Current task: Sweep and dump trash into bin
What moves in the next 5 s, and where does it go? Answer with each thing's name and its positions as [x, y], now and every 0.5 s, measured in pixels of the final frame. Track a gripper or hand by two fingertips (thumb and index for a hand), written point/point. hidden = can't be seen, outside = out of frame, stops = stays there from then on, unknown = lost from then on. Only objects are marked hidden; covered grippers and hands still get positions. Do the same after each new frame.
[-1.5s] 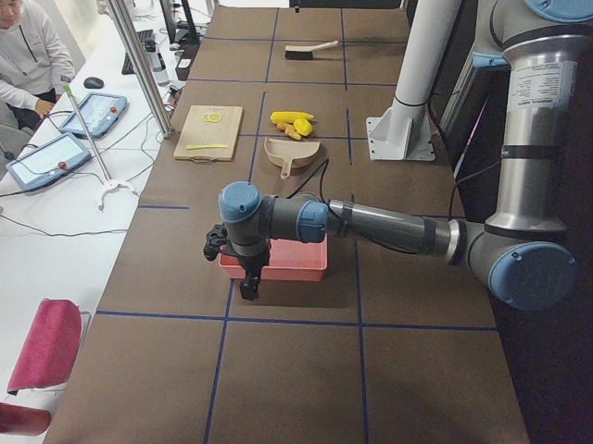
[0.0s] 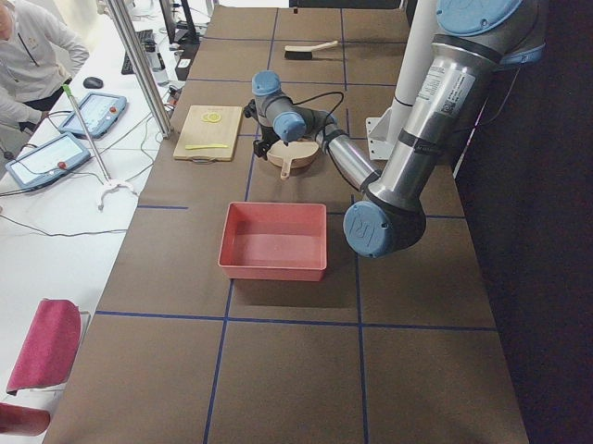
hand brush with black bristles: [307, 51] [307, 51] [307, 51] [307, 51] [307, 51] [307, 51] [305, 53] [303, 56] [302, 59] [301, 63] [301, 66]
human hand on the left: [49, 115]/[44, 120] [35, 107]/[32, 113] [21, 99]/[20, 106] [13, 94]/[14, 102] outside outside outside outside outside outside outside
robot's left gripper: [266, 161]/[285, 147] [270, 153]/[293, 145] [270, 152]/[293, 148] [270, 152]/[293, 148] [270, 151]/[293, 147] [269, 150]/[292, 147] [268, 151]/[291, 148] [269, 155]/[293, 156] [276, 165]/[299, 167] [282, 170]/[303, 172] [283, 172]/[299, 174]
robot's right gripper: [296, 12]/[298, 6] [297, 17]/[298, 10] [304, 28]/[306, 22] [309, 41]/[313, 35] [320, 46]/[324, 39] [324, 52]/[327, 44] [324, 53]/[325, 50] [322, 55]/[322, 53] [320, 61]/[320, 59] [321, 64]/[321, 62] [321, 67]/[320, 66]

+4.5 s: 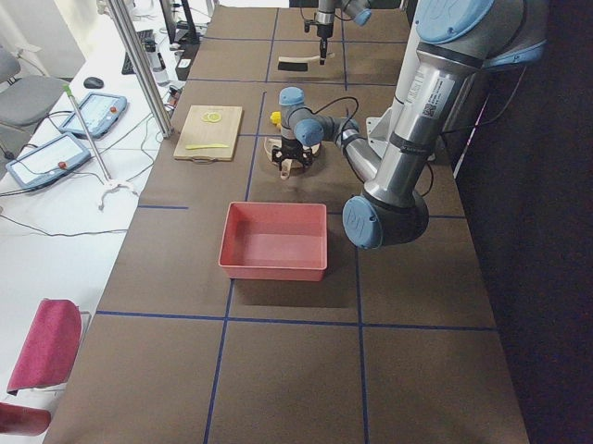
beige dustpan: [291, 154] [292, 154] [294, 153] [291, 152] [288, 150] [284, 146] [284, 141] [283, 136] [282, 134] [278, 131] [274, 128]
hand brush with black bristles: [301, 63] [301, 66] [301, 70] [302, 82] [303, 94] [305, 108] hidden hidden hidden [305, 103] [303, 88]
yellow corn cob: [291, 117] [291, 117] [291, 117] [291, 117] [291, 117] [291, 117] [288, 118] [286, 120] [283, 121] [278, 120] [275, 116]
tan ginger root: hidden hidden [288, 130] hidden hidden hidden hidden [271, 128] [268, 127] [262, 125] [259, 121]
robot's left gripper: [282, 170]/[303, 172] [283, 172]/[299, 174] [286, 173]/[294, 174] [285, 170]/[292, 171] [280, 168]/[288, 170] [277, 166]/[285, 167] [279, 158]/[287, 159] [282, 156]/[289, 157] [282, 154]/[289, 154] [281, 150]/[288, 150] [280, 148]/[287, 148]
robot's right gripper: [321, 64]/[321, 62] [321, 67]/[320, 66] [323, 74]/[322, 72] [324, 83]/[325, 81] [324, 94]/[325, 92] [328, 107]/[328, 104] [328, 116]/[328, 114] [326, 122]/[327, 120] [327, 119]/[327, 116] [328, 112]/[328, 109] [328, 94]/[329, 92]

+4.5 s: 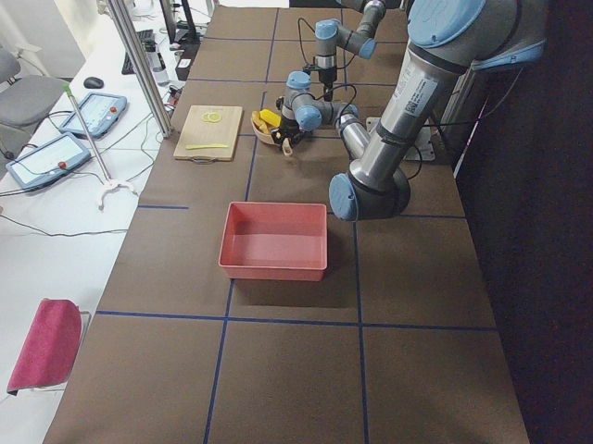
beige dustpan: [278, 131] [274, 127] [270, 124] [264, 123] [263, 142] [265, 175] [266, 207] [266, 229] [265, 241] [263, 253] [267, 248]
hand brush with black bristles: [305, 103] [303, 88] [300, 75] [298, 66] [297, 60] [297, 56] [297, 52] [298, 49] stops
yellow corn cob: [278, 120] [275, 116] [271, 113] [265, 111] [263, 130] [263, 160] [264, 190] [272, 210] [288, 220] [304, 231] [310, 238]
tan ginger root: [262, 125] [259, 120] [255, 117] [249, 117] [248, 137] [248, 169] [248, 201] [247, 221] [244, 230] [242, 240] [245, 240]
robot's left gripper: [281, 150]/[288, 150] [280, 148]/[287, 148] [277, 142]/[284, 142] [270, 147]/[278, 146] [263, 171]/[273, 171] [261, 209]/[272, 208] [270, 243]/[280, 242] [271, 265]/[282, 264] [263, 271]/[274, 272] [248, 277]/[260, 280] [239, 268]/[250, 272]
robot's right gripper: [328, 111]/[328, 109] [328, 94]/[329, 92] [322, 80]/[323, 78] [319, 67]/[320, 64] [318, 60]/[319, 57] [318, 56]/[318, 53] [319, 55]/[319, 52] [321, 52]/[321, 49] stops

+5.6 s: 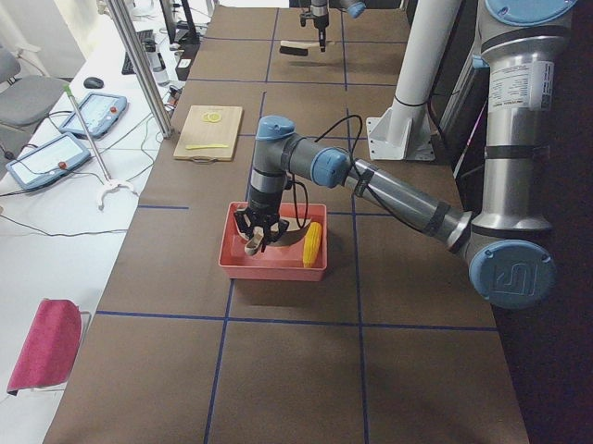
beige dustpan: [274, 234] [275, 186] [282, 151] [298, 147] [299, 150] stops
robot's left gripper: [249, 251]/[260, 255] [251, 191]/[261, 193] [279, 166]/[287, 167] [292, 164]/[300, 165] [293, 166]/[301, 167] [292, 166]/[300, 167] [287, 163]/[301, 165] [280, 154]/[303, 159] [278, 158]/[302, 163] [272, 177]/[298, 179] [260, 198]/[287, 199]

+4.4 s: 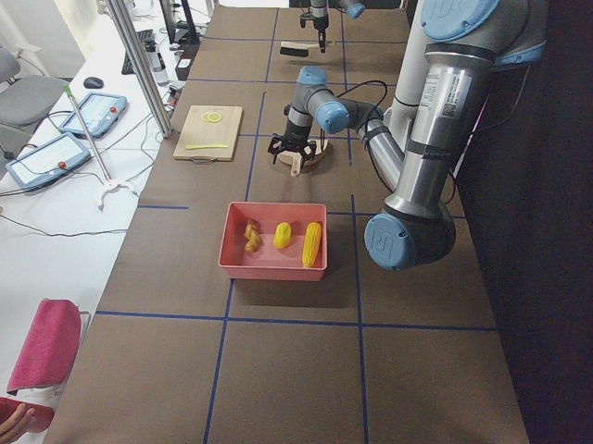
robot's left gripper: [273, 168]/[299, 172] [264, 194]/[290, 195] [253, 207]/[282, 206] [252, 211]/[281, 210] [247, 217]/[277, 216] [231, 256]/[263, 247] [241, 296]/[258, 268] [249, 313]/[258, 280] [258, 322]/[264, 288] [256, 323]/[263, 289] [251, 319]/[258, 286]
robot's right gripper: [324, 52]/[324, 50] [326, 53]/[327, 50] [327, 53]/[327, 50] [327, 54]/[328, 51] [328, 54]/[328, 48] [316, 34]/[318, 27] [310, 15]/[312, 8] [310, 5]/outside [306, 4]/outside [306, 4]/outside [301, 6]/outside

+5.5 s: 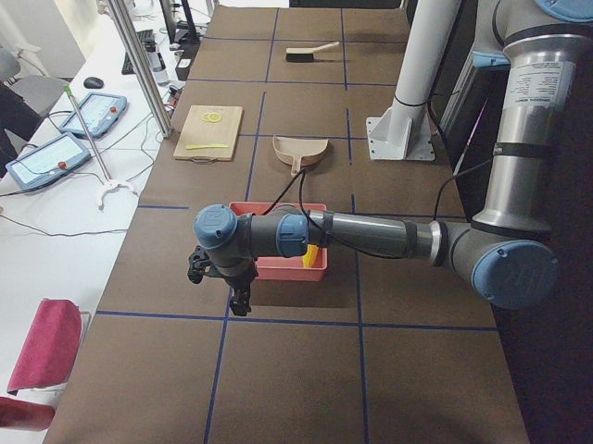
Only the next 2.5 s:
human hand on the left: outside outside [43, 69]/[35, 77] [46, 72]/[38, 79] [49, 75]/[40, 82] [46, 82]/[38, 89]
robot's left gripper: [248, 310]/[255, 278] [248, 311]/[255, 279] [247, 316]/[254, 284] [239, 322]/[248, 290] [238, 315]/[248, 283] [240, 313]/[250, 282]

